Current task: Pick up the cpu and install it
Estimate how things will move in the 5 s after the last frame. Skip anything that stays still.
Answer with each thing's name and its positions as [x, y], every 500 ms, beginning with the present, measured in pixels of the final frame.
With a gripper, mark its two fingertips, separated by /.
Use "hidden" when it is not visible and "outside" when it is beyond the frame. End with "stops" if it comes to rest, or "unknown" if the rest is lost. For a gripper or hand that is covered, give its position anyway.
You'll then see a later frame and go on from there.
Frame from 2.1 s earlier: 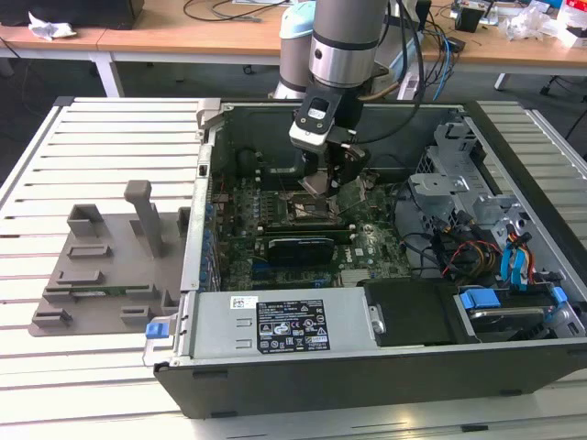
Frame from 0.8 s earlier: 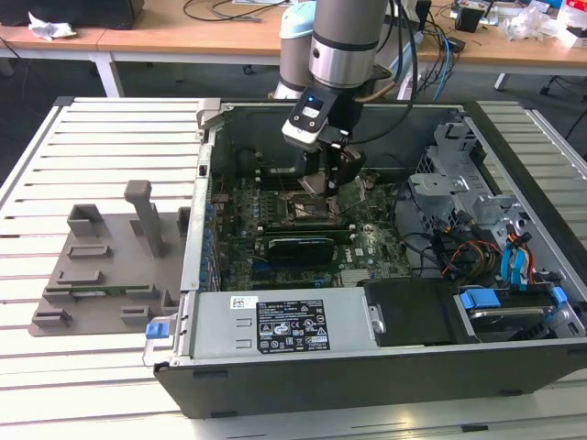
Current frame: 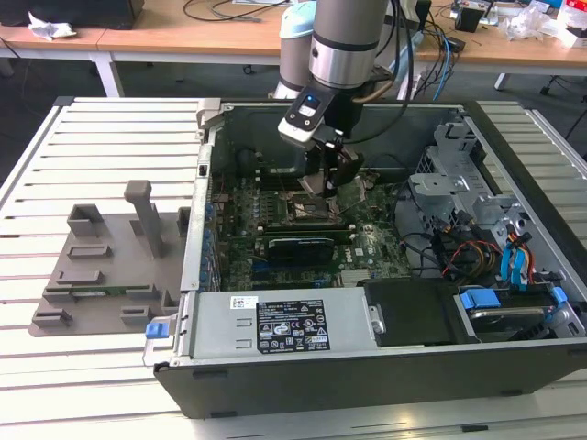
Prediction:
gripper: [326, 196]/[312, 178] [326, 196]/[313, 178] [324, 197]/[313, 179] [323, 197]/[314, 179] [321, 198]/[314, 179] [319, 198]/[315, 179] [318, 199]/[315, 180] [318, 201]/[315, 182] stops

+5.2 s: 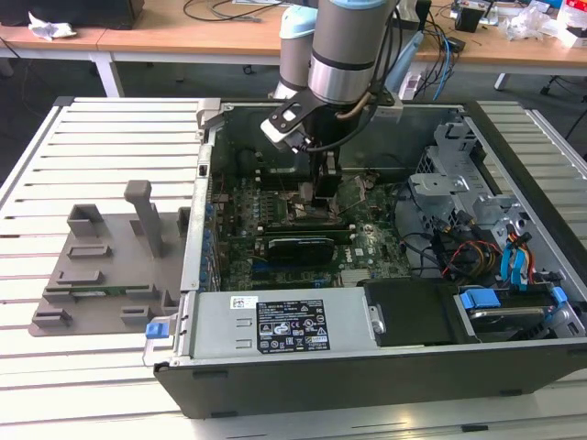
square silver CPU chip: [315, 192] [315, 194] [315, 196] [315, 198] [315, 200] [315, 200] [314, 202] stops
gripper: [317, 206]/[314, 187] [317, 208]/[314, 189] [317, 209]/[314, 190] [317, 211]/[314, 192] [317, 213]/[313, 194] [316, 214]/[313, 195] [316, 215]/[313, 197] stops

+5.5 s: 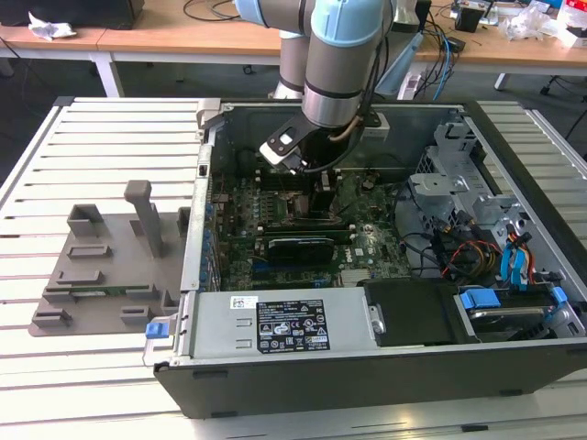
gripper: [312, 218]/[309, 199] [312, 218]/[309, 200] [312, 218]/[309, 200] [313, 218]/[308, 197] [313, 217]/[308, 196] [314, 210]/[309, 189] [314, 195]/[311, 184] [314, 180]/[314, 180] [315, 171]/[315, 171] [316, 171]/[316, 171] [340, 171]/[340, 171]

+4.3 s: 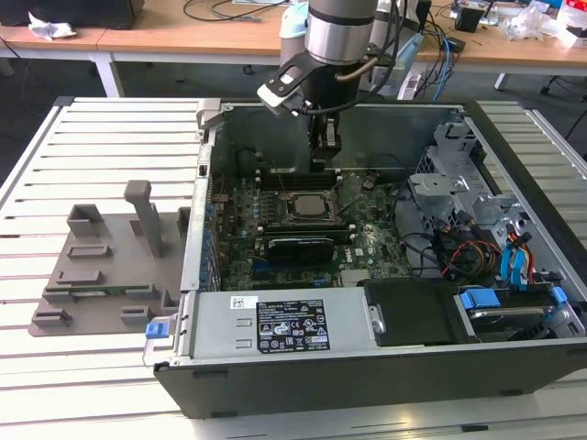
hinged metal socket load plate: [349, 193] [349, 193] [349, 193] [347, 193] [340, 191] [331, 191] [322, 193] [314, 198] [312, 203] stops
gripper: [315, 171]/[315, 171] [334, 171]/[334, 171] [353, 171]/[353, 171] [369, 180]/[369, 180] [360, 184]/[360, 184] [338, 185]/[338, 184] [327, 186]/[327, 185] [307, 194]/[307, 194] [297, 201]/[297, 201] [295, 205]/[295, 205] [302, 205]/[302, 204]

